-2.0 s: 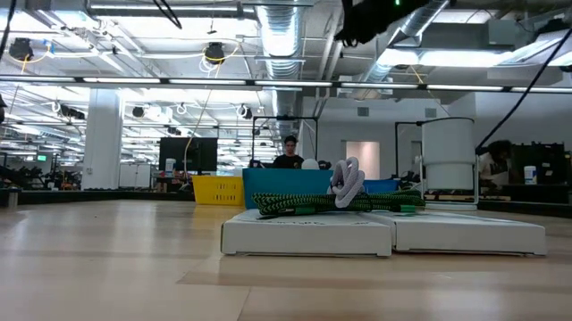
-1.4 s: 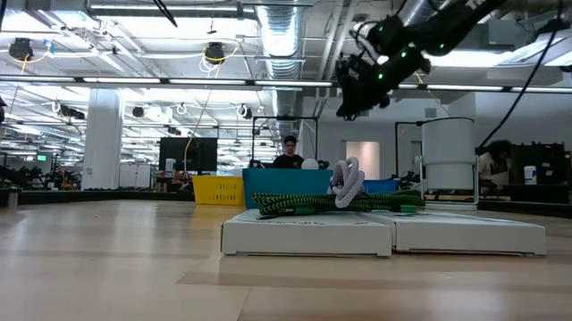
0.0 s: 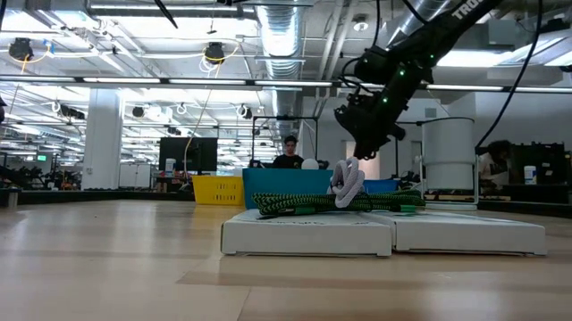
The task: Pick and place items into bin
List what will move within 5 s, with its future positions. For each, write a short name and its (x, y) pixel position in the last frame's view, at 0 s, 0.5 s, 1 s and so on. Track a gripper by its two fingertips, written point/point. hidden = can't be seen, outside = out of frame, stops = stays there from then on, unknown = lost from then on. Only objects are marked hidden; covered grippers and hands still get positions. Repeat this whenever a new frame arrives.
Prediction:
robot's left gripper: outside outside outside outside outside outside outside outside (229, 2)/outside (203, 19)/(200, 14) outside
robot's right gripper: (353, 159)/(355, 159) (357, 162)/(359, 162) (358, 162)/(360, 162) (361, 174)/(364, 174) (361, 184)/(363, 184) (360, 184)/(365, 182) (351, 171)/(358, 170) (343, 135)/(345, 135) (387, 107)/(373, 114) (442, 121)/(424, 133) (440, 112)/(415, 128)

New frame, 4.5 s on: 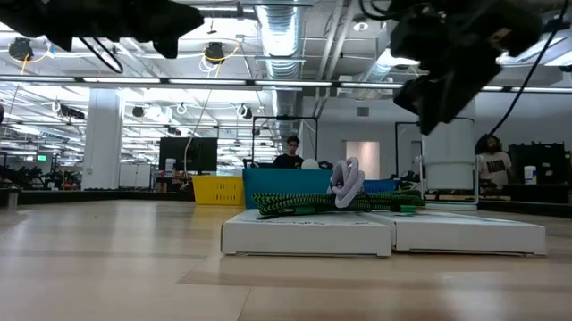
robot's left gripper: (203, 19)/(200, 14) outside (185, 23)/(178, 17) (190, 15)/(184, 6) (201, 26)/(198, 18) (202, 30)/(200, 22) stops
robot's right gripper: (442, 121)/(424, 133) (440, 112)/(415, 128) (395, 90)/(365, 100) (371, 61)/(332, 56) (372, 80)/(333, 73) (374, 127)/(333, 115) (370, 137)/(332, 126) (367, 138)/(332, 126) (372, 138)/(337, 125) (378, 176)/(342, 162) (368, 170)/(331, 156)

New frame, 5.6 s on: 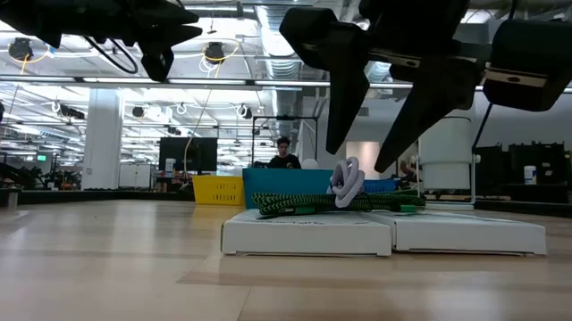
white coiled cable: (347, 183) (347, 183) (347, 183) (353, 184) (358, 185) (360, 178) (346, 138) (341, 112) (352, 117) (362, 130) hidden
green and black braided cable: (338, 203) (338, 203) (338, 203) (349, 203) (360, 203) (368, 203) stops
robot's left gripper: (202, 31)/(200, 23) (202, 32)/(200, 23) (202, 31)/(200, 22) (202, 32)/(200, 23) (202, 32)/(200, 23) (202, 32)/(200, 23) (202, 32)/(200, 23) (202, 32)/(200, 23) (200, 41)/(199, 31) (200, 43)/(198, 34) (198, 50)/(196, 41)
robot's right gripper: (375, 166)/(332, 150) (377, 163)/(330, 147) (371, 162)/(325, 146) (377, 193)/(328, 177) (367, 188)/(335, 177) (356, 185)/(344, 181) (345, 144)/(335, 141) (315, 101)/(312, 99) (337, 115)/(336, 114) (339, 134)/(339, 133) (338, 135)/(339, 135)

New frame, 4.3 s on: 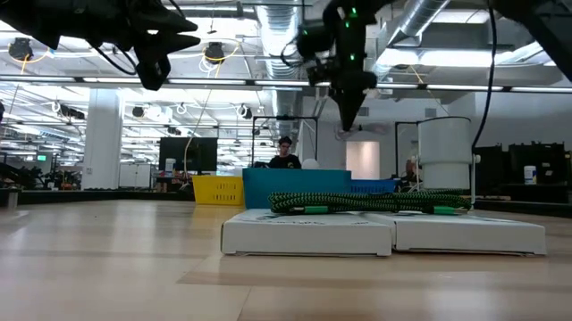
robot's left gripper: (200, 41)/(198, 32) (199, 46)/(197, 37) (198, 50)/(196, 41) (201, 56)/(200, 48) (201, 57)/(201, 49) (198, 67)/(197, 59) (195, 75)/(194, 67) stops
robot's right gripper: (345, 130)/(345, 130) (339, 135)/(339, 135) (337, 135)/(338, 135) (363, 137)/(364, 138) (360, 117)/(359, 120) (371, 142)/(368, 144) (359, 157)/(357, 157) (333, 130)/(333, 129) (316, 108)/(317, 107) (316, 114)/(323, 116) (310, 136)/(316, 137)

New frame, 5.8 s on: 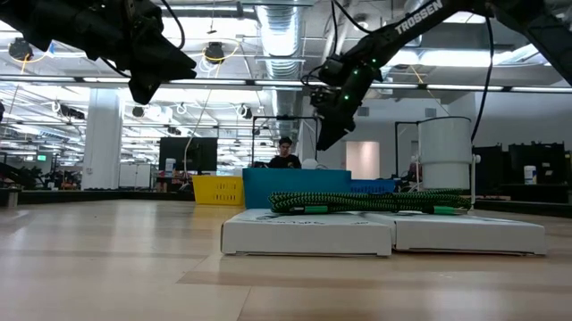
white coiled cable: hidden hidden hidden hidden hidden hidden hidden hidden (357, 152) (371, 152) hidden
robot's right gripper: (317, 149)/(321, 150) (317, 148)/(320, 148) (315, 149)/(318, 150) (315, 159)/(318, 159) (321, 170)/(323, 170) (322, 169)/(323, 169) (322, 169)/(323, 169) (329, 164)/(329, 164) (353, 141)/(353, 141) (355, 147)/(355, 148) (359, 147)/(360, 149)

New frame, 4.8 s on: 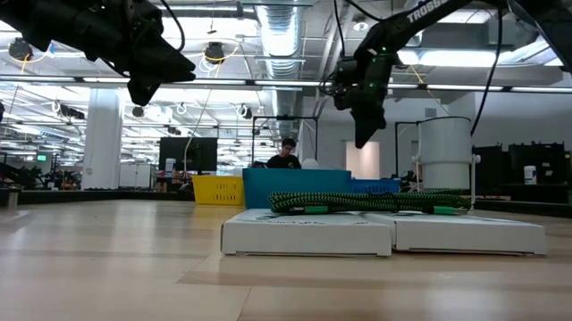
green and black braided cable: (369, 202) (369, 202) (369, 202) (369, 202) (369, 202) (369, 202) (369, 202) (369, 202) (369, 202) (366, 197) (363, 189)
robot's right gripper: (356, 147)/(357, 148) (372, 145)/(373, 147) (352, 121)/(349, 126) (373, 111)/(355, 123) (374, 136)/(350, 154) (381, 147)/(351, 164) (370, 158)/(345, 167) (367, 149)/(343, 160) (376, 183)/(353, 187) (366, 210)/(350, 209) (358, 189)/(356, 189)

